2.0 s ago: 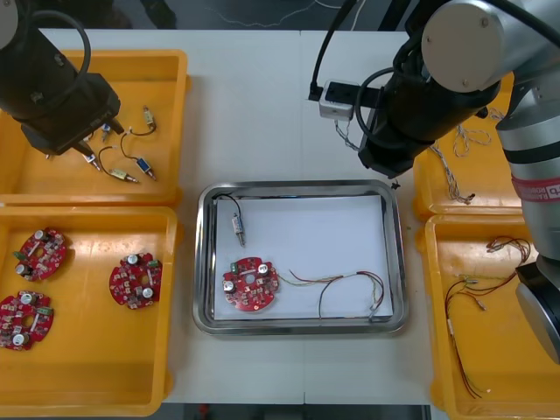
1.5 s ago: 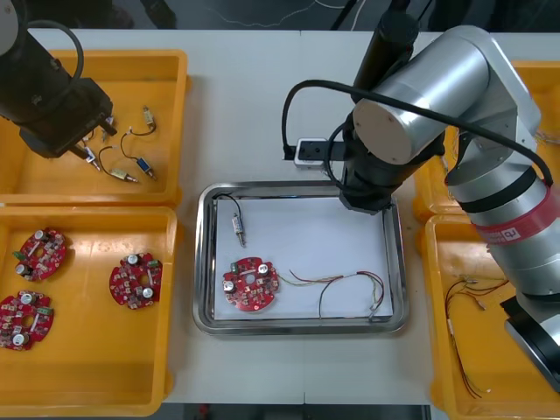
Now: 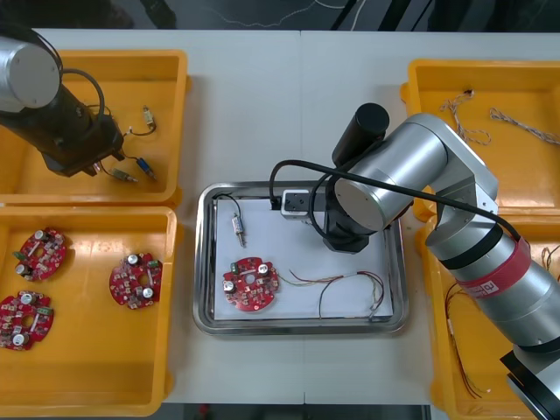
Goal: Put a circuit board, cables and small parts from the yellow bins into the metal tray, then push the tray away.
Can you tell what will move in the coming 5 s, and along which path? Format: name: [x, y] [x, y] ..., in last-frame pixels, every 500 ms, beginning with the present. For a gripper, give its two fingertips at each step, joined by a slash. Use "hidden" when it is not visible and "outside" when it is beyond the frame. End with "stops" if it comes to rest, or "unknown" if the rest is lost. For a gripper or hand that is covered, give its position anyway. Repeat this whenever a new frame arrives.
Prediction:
small solenoid with black wire: [117, 171] [117, 171] [117, 171] [117, 171] [118, 174] [108, 168] [97, 160] [102, 152] [163, 152] [220, 187] [242, 209]
left gripper: [95, 174]/[123, 158] [98, 177]/[126, 162] [102, 181]/[129, 166] [105, 184]/[132, 169] [114, 180]/[125, 173] [104, 172]/[113, 166] [92, 163]/[102, 157] [97, 153]/[108, 150] [158, 152]/[170, 150] [214, 187]/[226, 185] [237, 209]/[248, 208]
right gripper: [331, 228]/[350, 230] [352, 209]/[374, 214] [372, 191]/[399, 198] [397, 171]/[427, 181] [465, 159]/[496, 169] [515, 178]/[538, 190] [547, 206]/[558, 220] [554, 222]/[558, 236] [550, 222]/[558, 236] [551, 227]/[558, 241] [550, 228]/[558, 242]

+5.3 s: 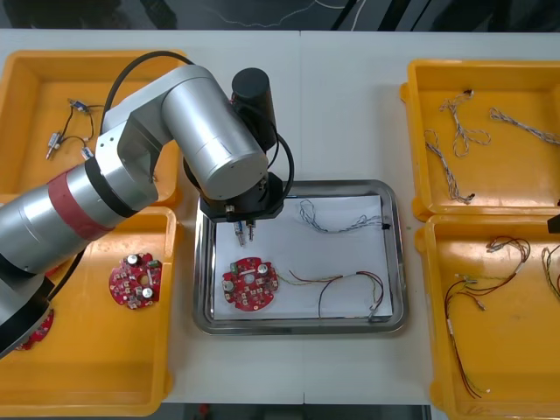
small solenoid with black wire: [250, 219] [255, 216] [261, 215] [265, 214] stops
left gripper: [245, 219]/[255, 218] [250, 216]/[260, 215] [245, 216]/[266, 214] [238, 215]/[269, 211] [224, 207]/[257, 201] [154, 171]/[192, 163] [78, 154]/[117, 149] [26, 182]/[67, 177] [3, 221]/[37, 217] [0, 240]/[28, 236] [0, 238]/[27, 234]
right gripper: [549, 228]/[558, 242] [549, 228]/[558, 242] [548, 228]/[558, 241] [548, 227]/[558, 241] [547, 225]/[558, 239] [537, 221]/[556, 235] [492, 224]/[524, 238] [425, 249]/[454, 264] [354, 279]/[383, 294] [302, 307]/[333, 318] [292, 320]/[325, 324]

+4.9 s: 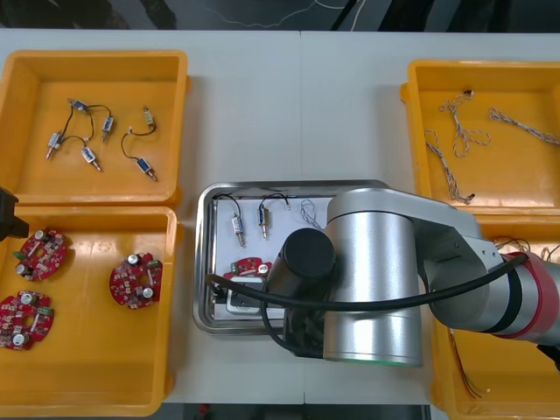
white twisted cable: [341, 220] [341, 220] [341, 220] [341, 220] [341, 220] [341, 220] [341, 220] [346, 223] [342, 218] [338, 204] [340, 183]
small solenoid with black wire: [265, 214] [265, 214] [265, 214] [265, 214] [265, 214] [265, 214] [265, 214] [270, 214] [267, 210] [264, 201] [268, 180]
metal tray: [300, 257] [300, 257] [300, 257] [300, 257] [300, 257] [300, 257] [300, 257] [302, 258] [299, 253] [300, 241] [302, 217]
red round circuit board: [250, 284] [250, 284] [250, 284] [250, 284] [250, 284] [250, 284] [250, 284] [252, 283] [250, 279] [251, 270] [254, 247]
multicoloured cable: hidden hidden [337, 288] [337, 288] [337, 288] [337, 288] [337, 288] [338, 290] [336, 284] [335, 269] [338, 244]
small solenoid with black wire: [236, 220] [236, 220] [236, 220] [236, 220] [236, 220] [236, 220] [236, 220] [241, 219] [237, 216] [234, 209] [238, 188]
right gripper: [292, 319]/[325, 324] [291, 326]/[324, 329] [288, 329]/[321, 331] [284, 330]/[317, 332] [283, 329]/[315, 330] [286, 327]/[316, 329] [289, 326]/[317, 328] [298, 326]/[308, 327] [297, 322]/[304, 323] [301, 309]/[308, 309] [304, 283]/[311, 283]

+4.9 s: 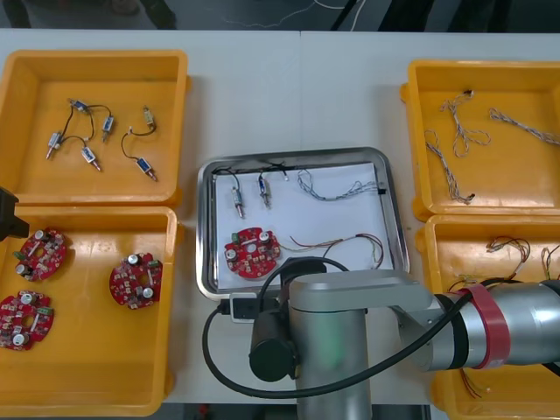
white twisted cable: [339, 188] [344, 160] [342, 146] [343, 131] [343, 116] [341, 102] [338, 87] [337, 78] stops
small solenoid with black wire: [266, 186] [274, 157] [273, 144] [274, 128] [275, 111] [274, 96] [273, 81] [272, 73] stops
metal tray: [301, 223] [308, 192] [307, 177] [307, 159] [306, 142] [303, 126] [301, 110] [300, 101] stops
red round circuit board: [252, 253] [262, 221] [260, 206] [260, 187] [260, 168] [258, 152] [257, 135] [256, 126] stops
multicoloured cable: [337, 250] [343, 220] [341, 203] [340, 186] [339, 170] [336, 153] [333, 136] [332, 127] stops
small solenoid with black wire: [236, 193] [245, 165] [244, 152] [245, 135] [246, 118] [245, 103] [245, 88] [244, 79] stops
right gripper: [303, 290]/[310, 290] [309, 256]/[316, 256] [308, 239]/[315, 239] [306, 218]/[313, 218] [303, 199]/[310, 199] [301, 181]/[308, 181] [300, 163]/[307, 163] [299, 153]/[306, 153] [295, 151]/[306, 152] [288, 155]/[309, 157] [286, 161]/[315, 165]

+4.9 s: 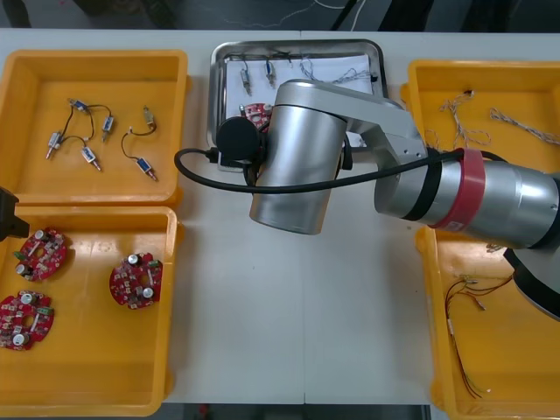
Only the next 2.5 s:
right gripper: [282, 157]/[311, 161] [322, 178]/[353, 189] [397, 194]/[426, 213] [484, 204]/[510, 221] [541, 219]/[558, 236] [554, 245]/[558, 260]

